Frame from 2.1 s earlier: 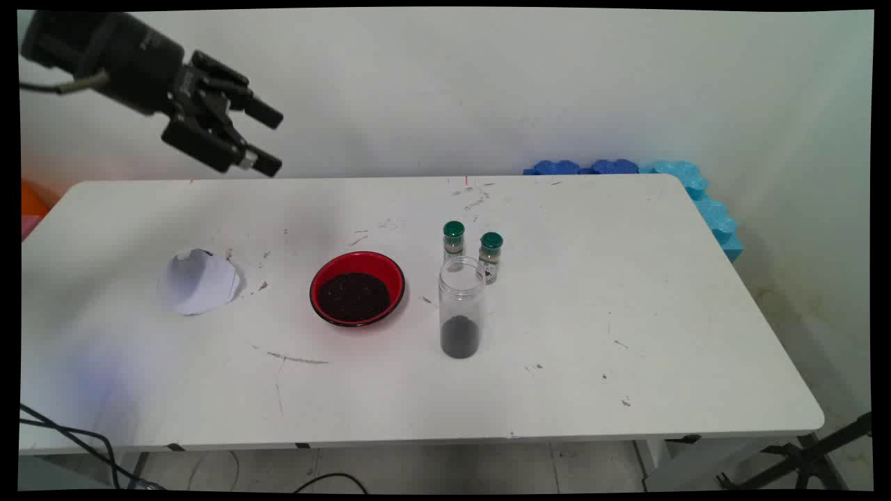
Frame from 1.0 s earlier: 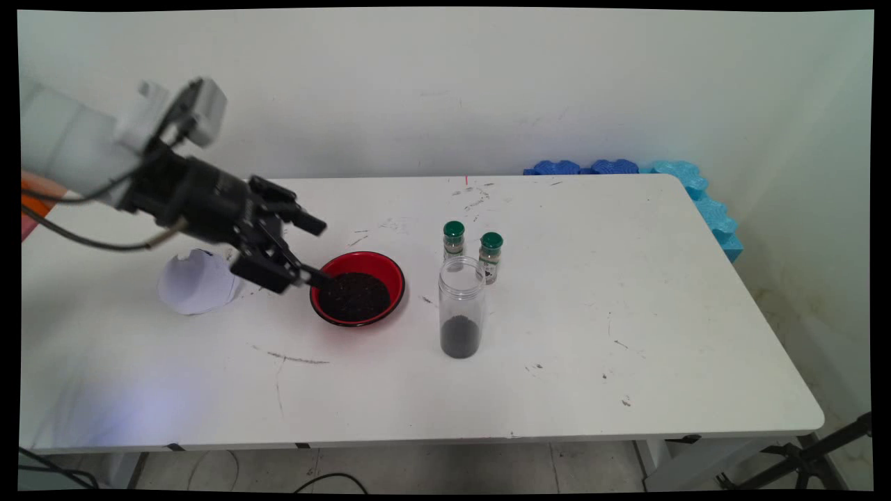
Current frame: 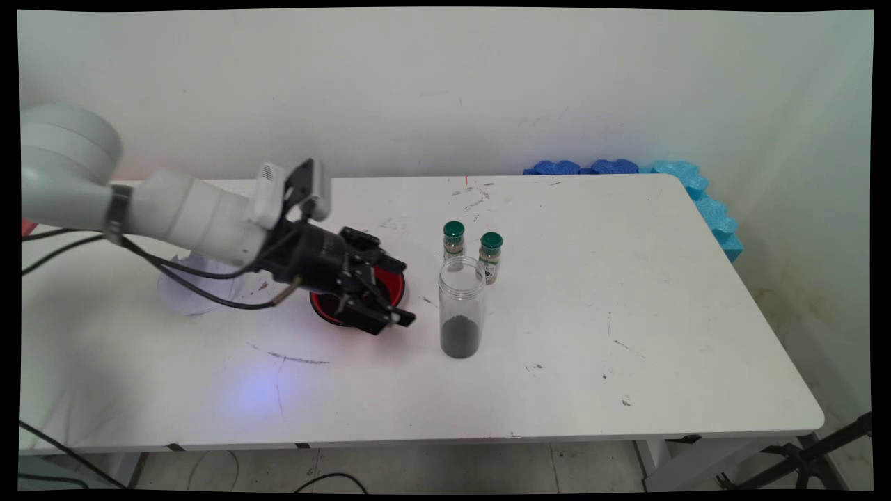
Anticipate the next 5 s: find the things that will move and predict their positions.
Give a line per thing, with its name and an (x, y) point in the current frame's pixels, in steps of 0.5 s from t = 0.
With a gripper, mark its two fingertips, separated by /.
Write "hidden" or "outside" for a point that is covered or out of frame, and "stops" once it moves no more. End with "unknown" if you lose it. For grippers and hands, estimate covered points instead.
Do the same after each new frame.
clear plastic jar: (461, 306) (461, 306) (461, 306) (459, 306) (454, 305) (428, 287) (380, 266) (326, 244) (303, 227) (295, 222) (301, 244)
black two-finger gripper: (414, 320)/(404, 269) (444, 321)/(434, 271) (465, 321)/(455, 274) (475, 320)/(466, 278) (470, 315)/(464, 279) (443, 295)/(439, 259) (393, 274)/(392, 234) (335, 251)/(342, 214) (312, 230)/(320, 196) (305, 218)/(312, 190) (313, 233)/(318, 211)

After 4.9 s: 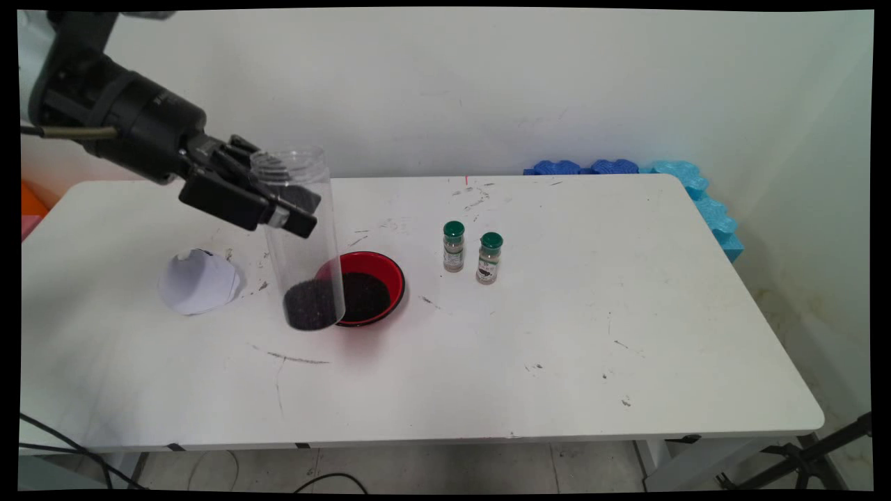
clear plastic jar: (301, 237) (303, 264) (308, 270) (308, 272) (308, 275) (318, 269) (332, 263) (346, 259) (358, 253) (364, 249) (372, 242)
black two-finger gripper: (312, 227)/(317, 205) (317, 249)/(320, 229) (325, 249)/(324, 241) (328, 246)/(320, 250) (328, 244)/(311, 258) (335, 231)/(315, 257) (345, 222)/(324, 255) (356, 216)/(333, 255) (366, 213)/(343, 256) (371, 213)/(347, 259) (374, 209)/(352, 259)

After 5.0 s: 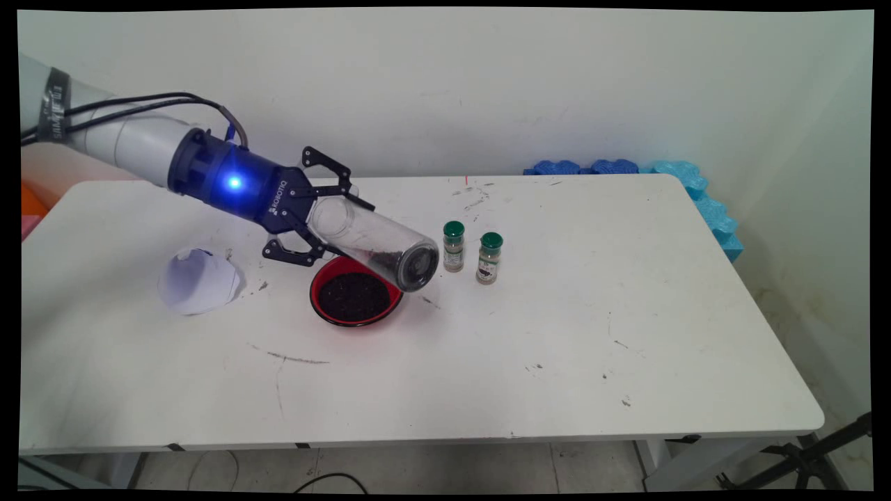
clear plastic jar: (372, 242) (380, 235) (388, 229) (396, 224) (404, 214) (410, 200) (415, 185) (419, 171) (423, 157) (422, 150) (421, 143)
black two-finger gripper: (374, 209)/(352, 259) (378, 204)/(360, 256) (382, 202)/(368, 254) (387, 203)/(375, 252) (395, 199)/(386, 245) (399, 189)/(392, 235) (402, 179)/(397, 223) (406, 171)/(403, 213) (409, 163)/(409, 203) (408, 156)/(409, 197) (407, 150)/(409, 190)

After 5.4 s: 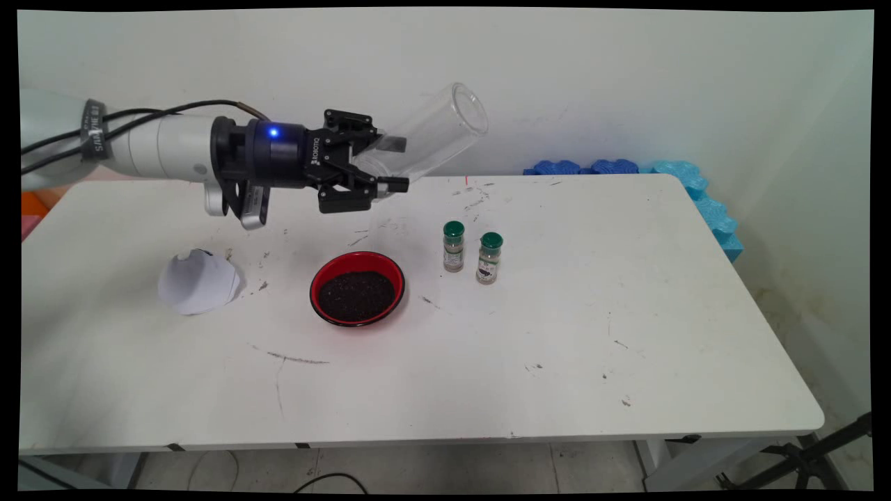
clear plastic jar: (420, 138) (413, 169) (406, 202) (399, 231) (391, 236) (381, 227) (377, 215) (381, 211) (391, 206) (402, 204) (411, 205)
black two-finger gripper: (406, 145)/(409, 185) (395, 154)/(399, 205) (396, 172)/(386, 227) (397, 188)/(382, 234) (395, 193)/(378, 225) (393, 192)/(374, 210) (392, 189)/(376, 195) (397, 192)/(386, 184) (408, 197)/(398, 177) (420, 202)/(412, 175) (428, 207)/(420, 176)

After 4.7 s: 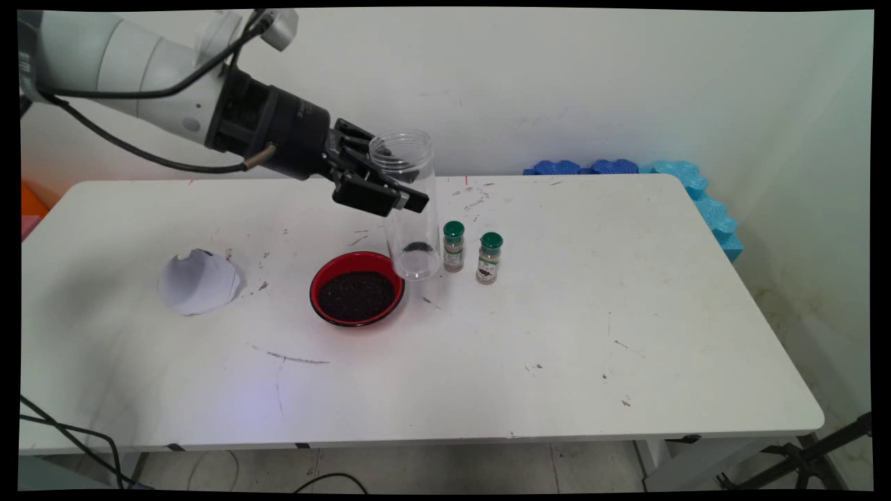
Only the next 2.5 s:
clear plastic jar: (408, 205) (413, 206) (421, 214) (430, 226) (443, 254) (447, 281)
black two-finger gripper: (425, 205)/(418, 174) (431, 209)/(423, 177) (439, 218)/(430, 185) (448, 232)/(439, 197) (460, 261)/(452, 224) (464, 288)/(455, 252)

